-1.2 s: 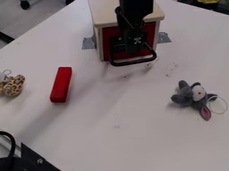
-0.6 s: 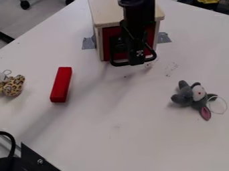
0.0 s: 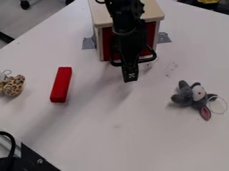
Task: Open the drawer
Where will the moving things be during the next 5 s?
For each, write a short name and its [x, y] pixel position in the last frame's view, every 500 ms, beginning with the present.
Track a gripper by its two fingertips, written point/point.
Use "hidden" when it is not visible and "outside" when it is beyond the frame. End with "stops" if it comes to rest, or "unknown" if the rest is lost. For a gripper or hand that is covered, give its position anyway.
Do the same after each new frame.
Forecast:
red-fronted wooden drawer with black handle: [129, 40] [129, 41] [130, 42] [130, 43] [130, 43] [130, 43] [130, 43] [128, 42] [127, 42] [128, 44] [128, 47]
black robot gripper: [131, 81]/[128, 59] [127, 82]/[125, 66] [124, 85]/[123, 74] [122, 88]/[121, 79] [121, 84]/[120, 70] [120, 79]/[119, 61] [121, 78]/[120, 57] [123, 82]/[121, 61] [123, 82]/[121, 67] [123, 83]/[122, 74] [123, 89]/[122, 80]

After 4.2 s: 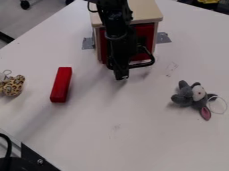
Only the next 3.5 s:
red-fronted wooden drawer with black handle: [127, 42] [128, 46] [128, 49] [129, 53] [129, 57] [129, 61] stops
black robot gripper: [123, 79]/[122, 70] [123, 85]/[122, 76] [123, 91]/[122, 82] [122, 98]/[121, 89] [120, 106]/[119, 96] [119, 114]/[118, 104] [126, 107]/[124, 90] [134, 98]/[130, 76]

